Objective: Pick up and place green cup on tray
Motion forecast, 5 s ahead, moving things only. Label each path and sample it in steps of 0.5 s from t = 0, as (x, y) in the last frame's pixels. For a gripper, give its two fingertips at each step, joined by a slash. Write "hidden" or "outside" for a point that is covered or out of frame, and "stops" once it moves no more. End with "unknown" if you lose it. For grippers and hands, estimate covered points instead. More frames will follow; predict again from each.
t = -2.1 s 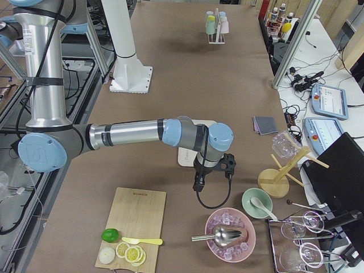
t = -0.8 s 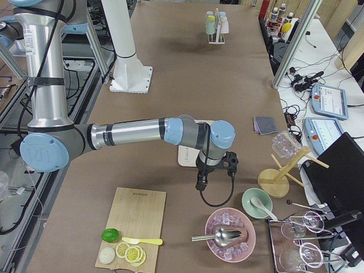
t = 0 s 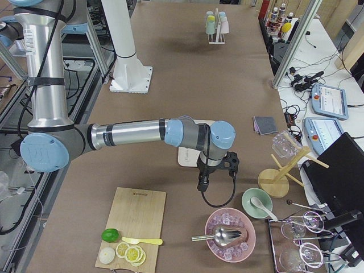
robot's left gripper: outside/(206, 0) outside outside/(206, 3) outside/(201, 6) (205, 2)/(197, 9) (206, 5)/(197, 12) (211, 5)/(201, 11) (215, 5)/(205, 10) (215, 13)/(205, 14) (210, 26)/(202, 24) (209, 31)/(201, 27)
robot's right gripper: (201, 168)/(200, 188) (201, 168)/(200, 188) (200, 170)/(198, 189) (200, 169)/(199, 188) (202, 167)/(201, 186) (206, 161)/(203, 178) (210, 158)/(207, 174) (210, 152)/(208, 167) (210, 152)/(208, 167) (204, 157)/(202, 172) (201, 162)/(199, 173)

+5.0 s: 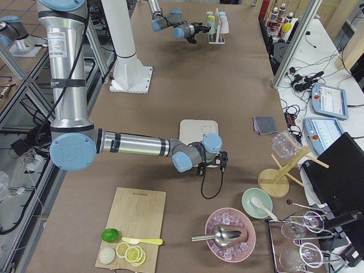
cream rectangular tray: (198, 143) (198, 143) (200, 142) (201, 135) (199, 109) (197, 83) (194, 78) (191, 80) stops
green cup: (210, 27) (210, 27) (210, 27) (210, 27) (210, 27) (210, 27) (210, 27) (210, 27) (211, 26) (212, 22) (212, 16)
robot's left gripper: (209, 31)/(201, 27) (209, 32)/(202, 28) (210, 33)/(202, 29) (211, 34)/(203, 30) (212, 35)/(204, 30) (212, 35)/(205, 30) (212, 35)/(205, 31) (212, 34)/(207, 31) (213, 33)/(207, 31) (213, 30)/(208, 28) (213, 23)/(207, 21)
robot's right gripper: (201, 161)/(199, 173) (199, 163)/(198, 173) (199, 166)/(198, 169) (201, 159)/(201, 160) (209, 125)/(209, 126) (202, 97)/(202, 98) (192, 94)/(192, 94) (189, 95)/(189, 96) (189, 95)/(189, 95) (192, 94)/(192, 98) (207, 97)/(206, 110)

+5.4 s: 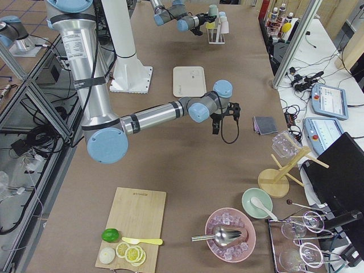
green cup: (213, 12) (215, 16) (213, 26) (212, 36) (208, 47) (203, 56) (199, 62) (196, 67) (194, 70) (192, 72) (191, 73)
robot's left gripper: (214, 20)/(209, 18) (217, 24)/(211, 23) (218, 28)/(213, 30) (216, 38)/(210, 43) (211, 48)/(205, 54) (205, 59)/(198, 64) (201, 66)/(193, 70) (199, 70)/(190, 72) (197, 73)/(189, 74) (195, 75)/(187, 76) (195, 76)/(186, 77)
robot's right gripper: (214, 120)/(214, 134) (207, 153)/(207, 169) (195, 180)/(197, 200) (193, 189)/(195, 211) (193, 192)/(195, 214) (191, 193)/(194, 214) (193, 192)/(196, 213) (194, 191)/(197, 212) (192, 192)/(195, 212) stops

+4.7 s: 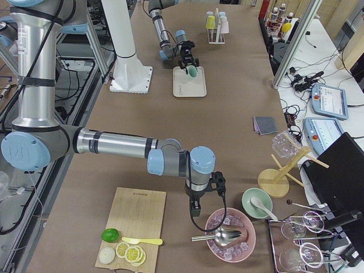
robot's left gripper: (195, 75)/(186, 76) (195, 76)/(186, 77) (196, 76)/(185, 77) (197, 74)/(185, 76) (198, 71)/(186, 74) (208, 66)/(197, 71) (219, 57)/(210, 64) (221, 51)/(214, 59) (221, 48)/(214, 57) (226, 45)/(217, 52) (230, 34)/(222, 42)

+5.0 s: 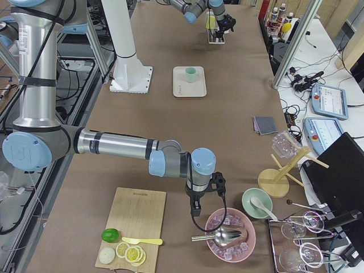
robot's left gripper: (230, 35)/(221, 43) (230, 17)/(223, 23) (221, 5)/(217, 10) (211, 4)/(207, 8) (204, 1)/(201, 5) (201, 1)/(198, 4) stops
robot's right gripper: (191, 192)/(193, 213) (191, 192)/(194, 213) (192, 192)/(194, 212) (191, 193)/(194, 213) (192, 192)/(195, 212) (194, 191)/(198, 211) (200, 187)/(205, 207) (202, 187)/(206, 207) (202, 186)/(207, 206) stops

